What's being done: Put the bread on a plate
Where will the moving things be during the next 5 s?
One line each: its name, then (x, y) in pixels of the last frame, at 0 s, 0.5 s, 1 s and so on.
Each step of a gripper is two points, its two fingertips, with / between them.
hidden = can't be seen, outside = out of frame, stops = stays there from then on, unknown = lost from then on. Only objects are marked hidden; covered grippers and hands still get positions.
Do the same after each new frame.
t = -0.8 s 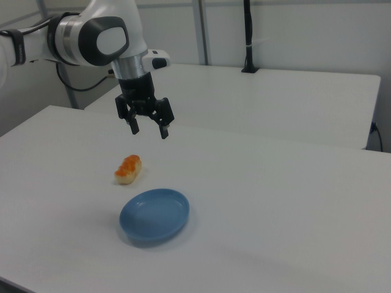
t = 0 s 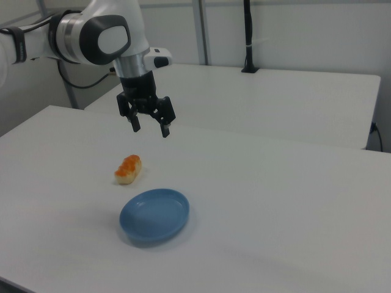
bread roll with orange top: (128, 170) (128, 170) (128, 170) (128, 170) (128, 170) (128, 170) (128, 170) (126, 170) (132, 167) (138, 163) (144, 163)
gripper: (167, 135)/(141, 130) (168, 133)/(142, 127) (165, 135)/(139, 130) (152, 140)/(127, 136) (147, 159)/(122, 156) (143, 169)/(119, 167) (140, 172)/(117, 170) (137, 175)/(125, 174) (129, 160)/(117, 160) (136, 155)/(124, 153) (154, 169)/(142, 167)

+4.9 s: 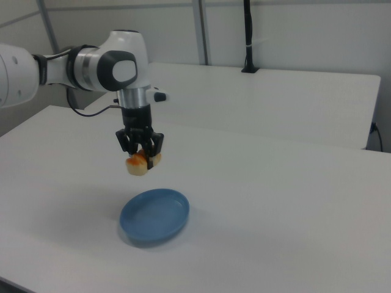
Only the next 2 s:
bread roll with orange top: (144, 161) (145, 184) (147, 208) (146, 214) (145, 216)
gripper: (152, 167)/(139, 166) (158, 183)/(145, 180) (157, 189)/(139, 186) (157, 191)/(135, 187) (167, 163)/(140, 160)

